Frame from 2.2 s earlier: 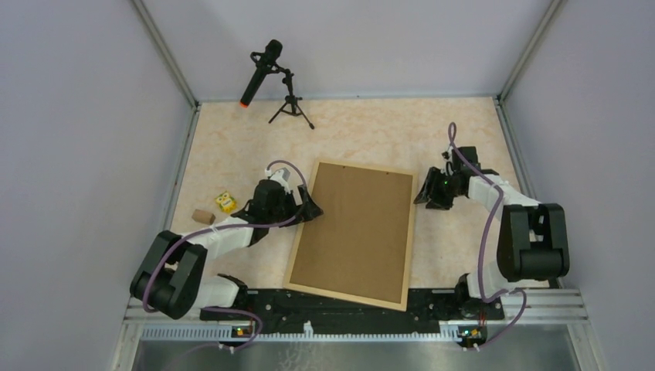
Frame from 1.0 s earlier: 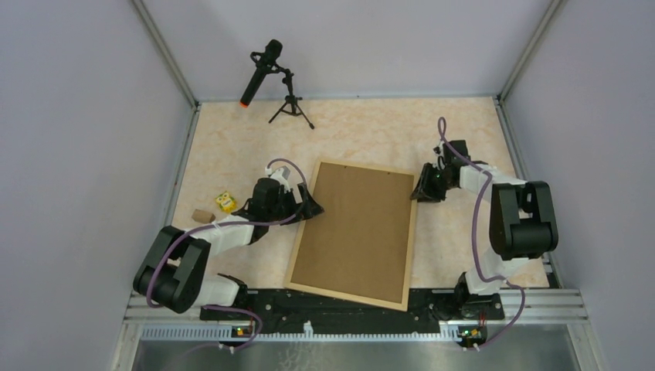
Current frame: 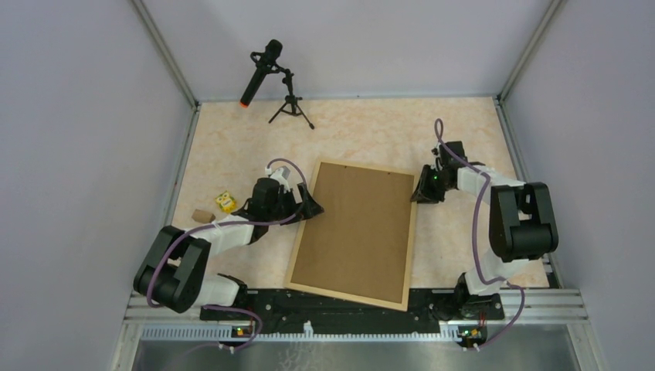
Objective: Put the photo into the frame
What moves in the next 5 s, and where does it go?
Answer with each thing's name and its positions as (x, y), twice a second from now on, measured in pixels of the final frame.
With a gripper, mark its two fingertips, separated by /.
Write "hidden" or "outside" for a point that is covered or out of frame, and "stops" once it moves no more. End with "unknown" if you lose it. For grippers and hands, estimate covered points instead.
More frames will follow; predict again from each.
robot's left gripper: (303, 215)/(322, 210) (302, 214)/(321, 208) (298, 200)/(318, 192) stops
robot's right gripper: (412, 200)/(416, 201) (408, 195)/(412, 196) (396, 181)/(401, 182) (399, 187)/(406, 190) (404, 178)/(409, 179) (407, 182)/(411, 183) (406, 184)/(410, 185) (406, 184)/(410, 185) (404, 184)/(409, 185) (395, 182)/(412, 184) (414, 186)/(422, 187)

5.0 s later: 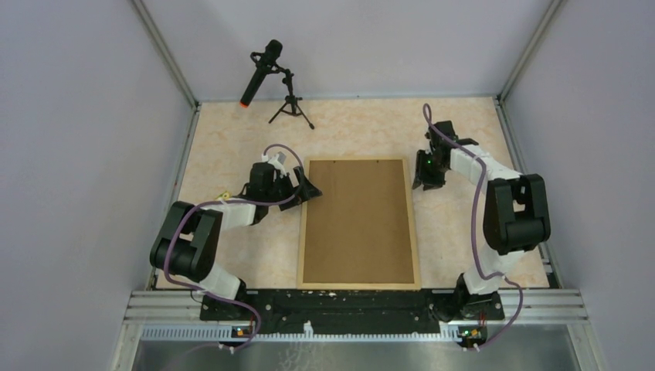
robot's right gripper: (414, 187)/(423, 189) (408, 178)/(414, 178) (407, 179)/(412, 180) (405, 183)/(411, 184) (405, 184)/(412, 185) (407, 183)/(413, 184) (407, 182)/(412, 183) (405, 184)/(411, 184) (394, 181)/(407, 183) (408, 196)/(420, 196) (411, 213)/(417, 213)

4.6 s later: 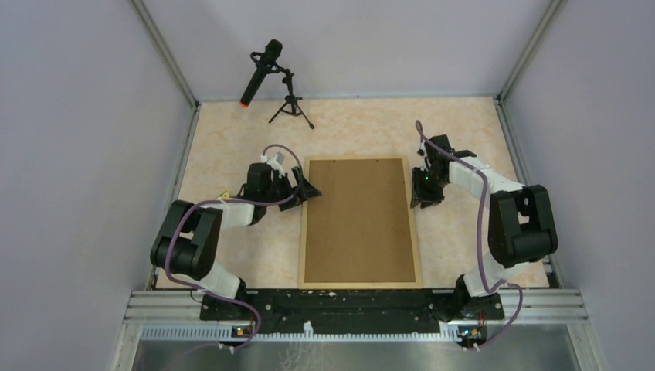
robot's right gripper: (412, 206)/(420, 206) (412, 215)/(418, 215) (411, 215)/(416, 215) (408, 217)/(413, 217) (404, 219)/(410, 219) (393, 217)/(402, 220) (401, 214)/(412, 215) (411, 216)/(418, 216) stops

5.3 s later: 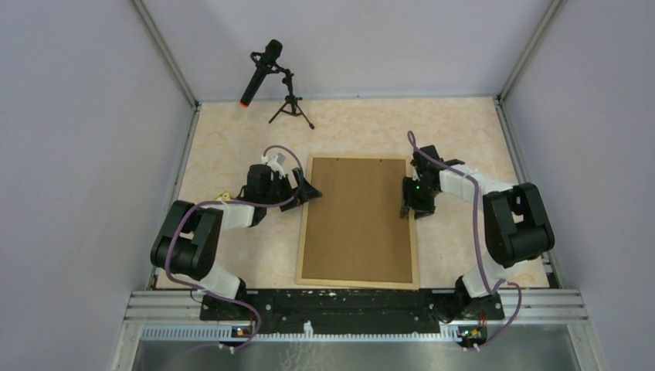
robot's left gripper: (304, 202)/(321, 194) (304, 202)/(321, 194) (304, 202)/(321, 194) (304, 202)/(321, 194) (304, 202)/(321, 194) (304, 202)/(321, 194) (304, 202)/(321, 194) (304, 202)/(321, 194) (304, 202)/(321, 195) (301, 209)/(319, 202) (336, 259)/(359, 260)
robot's right gripper: (402, 216)/(414, 217) (412, 233)/(423, 234) (418, 248)/(424, 249) (411, 247)/(417, 248) (412, 248)/(418, 249) (415, 249)/(421, 250) (411, 249)/(417, 250) (410, 250)/(416, 250) (400, 246)/(416, 246) (387, 216)/(408, 217) (367, 171)/(386, 170)

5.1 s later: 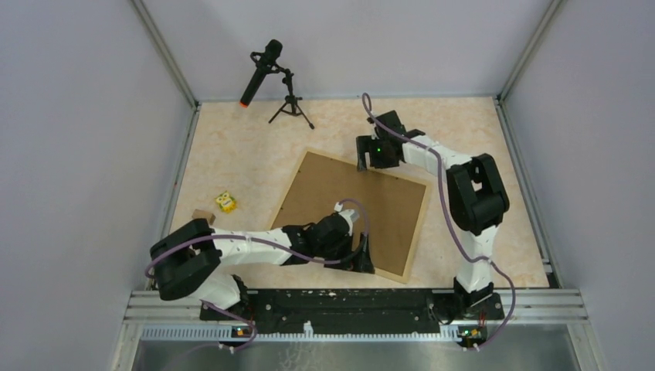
wooden picture frame: (353, 212) (353, 212) (353, 213) (352, 218) (356, 227) stops
robot's left gripper: (349, 266)/(373, 269) (327, 203)/(352, 203) (277, 186)/(300, 176) (279, 216)/(302, 207) (283, 221)/(305, 212) stops
robot's right gripper: (359, 169)/(380, 167) (411, 173)/(434, 180) (412, 196)/(431, 206) (402, 195)/(422, 199) (422, 208)/(437, 214) (429, 223)/(438, 226) (430, 222)/(438, 224) (427, 220)/(434, 222) (424, 221)/(433, 223) (413, 215)/(432, 219) (416, 244)/(447, 254)

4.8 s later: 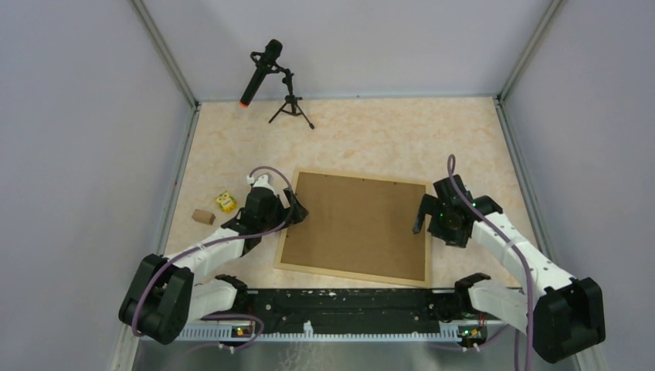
robot's left gripper: (285, 220)/(307, 212) (285, 220)/(307, 212) (285, 220)/(307, 212) (286, 219)/(307, 211) (286, 219)/(307, 211) (286, 219)/(307, 211) (286, 219)/(307, 211) (286, 219)/(307, 211) (286, 219)/(307, 211) (288, 223)/(308, 215) (302, 257)/(325, 255)
robot's right gripper: (417, 231)/(446, 242) (421, 250)/(451, 258) (429, 257)/(446, 260) (429, 262)/(442, 264) (428, 261)/(440, 263) (427, 261)/(439, 262) (427, 261)/(438, 261) (422, 259)/(435, 258) (400, 230)/(425, 235) (404, 219)/(430, 227) (386, 172)/(413, 175)

